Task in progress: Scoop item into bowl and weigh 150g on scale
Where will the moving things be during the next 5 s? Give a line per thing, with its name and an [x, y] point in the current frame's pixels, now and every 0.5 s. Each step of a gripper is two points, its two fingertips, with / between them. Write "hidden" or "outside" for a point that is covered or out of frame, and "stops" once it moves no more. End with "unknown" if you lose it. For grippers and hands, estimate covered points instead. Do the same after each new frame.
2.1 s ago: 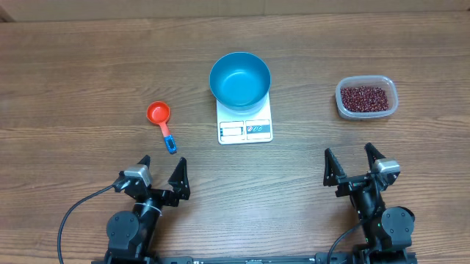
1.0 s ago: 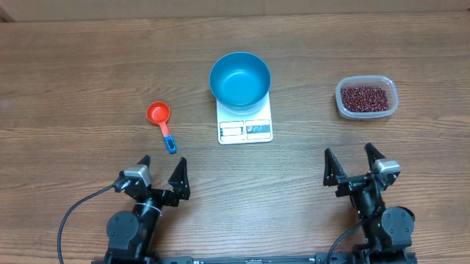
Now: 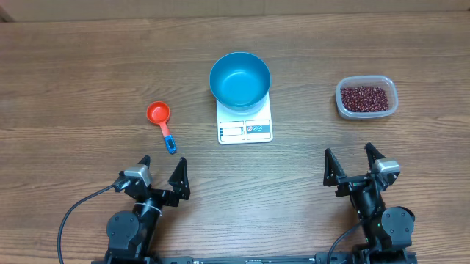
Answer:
robot's left gripper: [151, 157]/[184, 159] [139, 155]/[176, 152] [144, 137]/[181, 130] [153, 140]/[187, 132] [156, 137]/[189, 130] [149, 136]/[181, 127] [151, 131]/[182, 123] [155, 130]/[181, 122] [161, 130]/[176, 125] [165, 129]/[172, 126] [167, 128]/[171, 127]

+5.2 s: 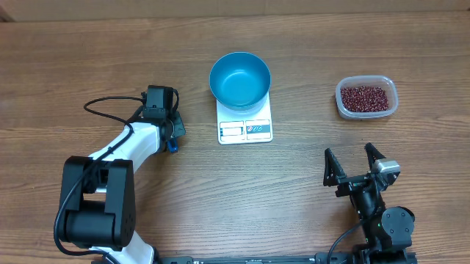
red scoop with blue handle: [162, 122] [164, 118] [170, 97] [193, 96] [206, 100] [206, 101] [208, 102] [210, 102] [210, 100] [219, 104] [239, 115]
robot's left gripper: [167, 128]/[171, 127] [170, 125]/[174, 124] [170, 103]/[173, 102] [196, 105]/[199, 104] [208, 109]/[211, 107] [207, 110]/[211, 108] [209, 111]/[213, 109] [211, 110]/[214, 108] [210, 109]/[214, 107] [220, 112]/[224, 110] [247, 123]/[250, 121]

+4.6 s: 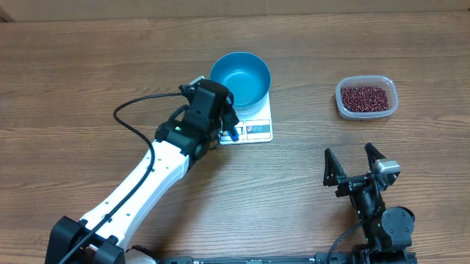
red scoop with blue handle: [222, 105] [243, 118] [245, 121] [245, 122] [245, 122] [245, 122] hidden hidden hidden hidden [305, 112]
robot's left gripper: [224, 113]/[228, 111] [248, 123]/[251, 121] [252, 124]/[255, 121] [254, 124]/[257, 121] [255, 124]/[258, 122] [255, 125]/[258, 121] [257, 124]/[259, 121] [258, 125]/[261, 121] [248, 125]/[271, 108] [234, 98]/[271, 101] [219, 104]/[258, 112]
robot's right gripper: [329, 150]/[366, 145] [329, 149]/[355, 148] [323, 153]/[333, 154] [307, 168]/[319, 157] [292, 159]/[309, 148] [260, 141]/[275, 133] [259, 130]/[268, 126] [262, 128]/[263, 128] [264, 129]/[264, 129] [282, 133]/[282, 133] [312, 127]/[312, 127]

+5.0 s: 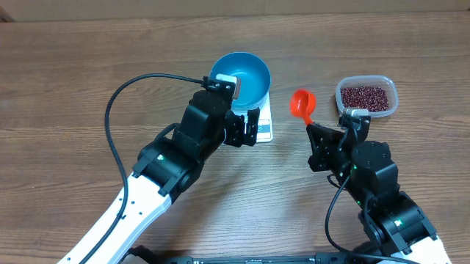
red scoop with blue handle: [305, 112] [322, 110] [344, 107] [351, 106] [350, 107] [349, 109] [349, 109] [349, 109] [349, 109] [348, 112] [349, 114]
robot's left gripper: [219, 104]/[258, 112] [236, 119]/[253, 124] [246, 124]/[246, 124] [248, 125]/[248, 125] [250, 123]/[250, 123] [250, 123]/[251, 123] [251, 126]/[251, 126] [251, 128]/[251, 128] [251, 127]/[251, 127] [251, 122]/[251, 122] [232, 127]/[232, 127]
robot's right gripper: [312, 127]/[312, 127] [325, 126]/[325, 126] [347, 122]/[347, 122] [354, 120]/[354, 120] [353, 120]/[353, 120] [351, 121]/[351, 121] [351, 121]/[351, 121] [351, 121]/[351, 121] [351, 123]/[351, 123] stops

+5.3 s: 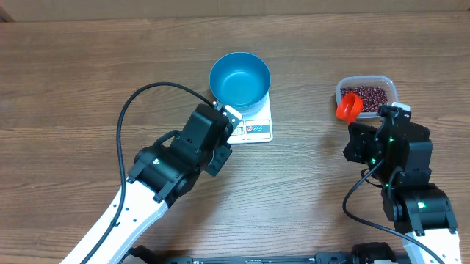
red scoop with blue handle: [350, 113] [351, 110] [352, 107] [352, 103] hidden hidden [377, 96] [375, 100] [374, 101] [372, 101] [369, 100]
robot's left gripper: [213, 138]/[216, 140] [192, 125]/[226, 149] [190, 116]/[224, 139] stops
robot's right gripper: [353, 126]/[353, 126] [354, 130]/[354, 130] [357, 122]/[357, 122] [361, 104]/[361, 104] [378, 92]/[378, 92] [377, 86]/[377, 86] [378, 93]/[378, 93] [370, 100]/[370, 100] [363, 103]/[363, 103] stops

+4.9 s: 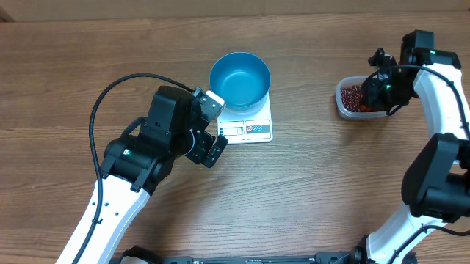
red scoop with blue handle: [370, 100] [366, 100] [366, 100] [364, 100] [366, 100] [370, 99] [372, 94] [374, 89] [362, 82] [326, 75] [294, 70]
robot's right gripper: [362, 102]/[362, 102] [364, 103]/[364, 103] [366, 104]/[366, 104] [364, 106]/[364, 106] [373, 108]/[373, 108] [379, 106]/[379, 106] [388, 102]/[388, 102] [388, 99]/[388, 99] [383, 94]/[383, 94] [339, 86]/[339, 86] [293, 73]/[293, 73]

